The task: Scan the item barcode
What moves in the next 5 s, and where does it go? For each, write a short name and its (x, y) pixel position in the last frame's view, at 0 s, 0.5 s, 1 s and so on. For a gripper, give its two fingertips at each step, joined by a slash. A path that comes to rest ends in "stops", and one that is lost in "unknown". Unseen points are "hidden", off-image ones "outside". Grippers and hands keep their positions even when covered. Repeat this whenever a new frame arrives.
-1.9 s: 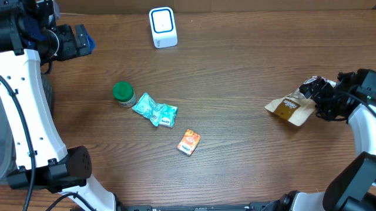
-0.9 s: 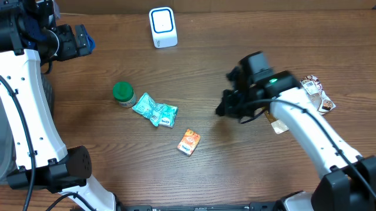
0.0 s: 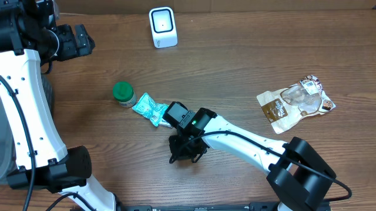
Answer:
orange tissue pack: hidden hidden hidden (215, 118) (215, 118) (215, 118) (215, 119) (214, 119) (214, 120) (212, 106) (210, 81)
robot's right gripper: (180, 157)/(180, 157) (189, 149)/(189, 149) (214, 129)/(214, 129) (219, 117)/(219, 117) (228, 108)/(237, 107) (223, 120)/(231, 120) (222, 120)/(230, 120) (221, 119)/(230, 119) (220, 123)/(220, 123) (212, 109)/(212, 109) (214, 87)/(214, 87)

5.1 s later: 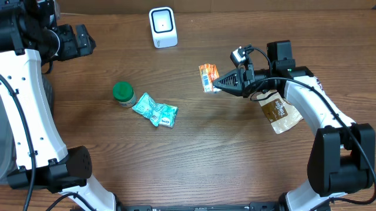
orange tissue pack: (209, 78) (211, 75) (214, 73) (216, 68) (217, 51) hidden hidden hidden hidden hidden (247, 45)
robot's right gripper: (214, 86)/(214, 86) (214, 84)/(214, 84) (220, 80)/(220, 80) (215, 82)/(216, 82) (221, 80)/(221, 80) (204, 21)/(204, 21) (181, 6)/(181, 6) (172, 19)/(173, 19) (172, 19)/(172, 19) (192, 17)/(192, 17) (279, 68)/(279, 68)

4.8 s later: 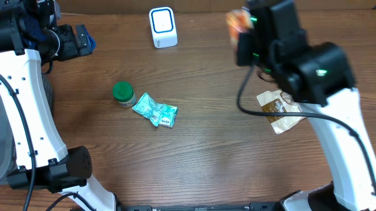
orange tissue pack: (239, 27) (260, 71) (280, 94) (292, 102) (293, 107) (295, 110) (295, 111) (295, 111) (295, 111) hidden hidden
robot's right gripper: (257, 48)/(257, 48) (281, 84)/(282, 84) (281, 104)/(281, 104) (299, 106)/(299, 106) (298, 105)/(300, 107) (291, 100)/(307, 117) (294, 97)/(314, 114) (257, 82)/(283, 92) (217, 86)/(242, 90) (191, 82)/(213, 84) (175, 111)/(186, 112)

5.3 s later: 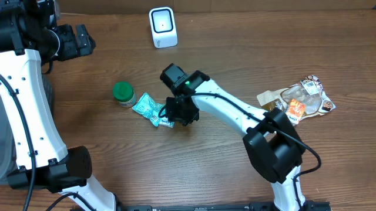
teal Kleenex tissue pack: (168, 116) (168, 116) (169, 116) (183, 115) (197, 114) (199, 108) (203, 106) (208, 108) stops
robot's right gripper: (171, 120)/(179, 120) (169, 120)/(175, 121) (173, 121)/(173, 121) (191, 121)/(191, 121) (205, 114)/(205, 114) (203, 109)/(203, 109) (207, 109)/(210, 110) (205, 91)/(226, 90) (200, 95)/(208, 92) (197, 95)/(202, 93) (198, 91)/(202, 90)

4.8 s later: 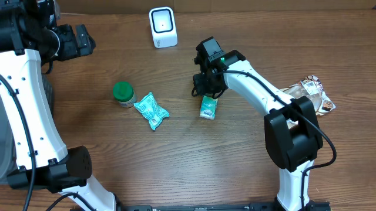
teal Kleenex tissue pack: (209, 108) (213, 108) (221, 113) (230, 119) (231, 121) (231, 121) (231, 120) (229, 118) stops
robot's right gripper: (199, 90)/(204, 89) (202, 97)/(206, 96) (232, 105)/(235, 105) (233, 95)/(234, 95) (248, 102)/(250, 102) (244, 131)/(244, 131) (223, 130)/(223, 130) (221, 113)/(221, 113) (231, 96)/(231, 96) (249, 112)/(249, 112) (237, 122)/(244, 124)

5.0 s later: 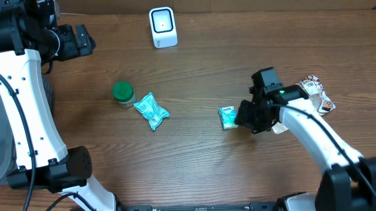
teal Kleenex tissue pack: (229, 117) (229, 117) (229, 117) (228, 117) (227, 117) (224, 111) (216, 88) (216, 80) (216, 79) (215, 82) (214, 94)
robot's right gripper: (237, 122)/(244, 124) (244, 118)/(249, 120) (236, 118)/(245, 122) (233, 122)/(239, 124) (234, 122)/(234, 122) (231, 112)/(231, 112) (223, 95)/(223, 95) (223, 92)/(223, 92) (223, 91)/(223, 91) (215, 93)/(215, 93) (222, 102)/(222, 102)

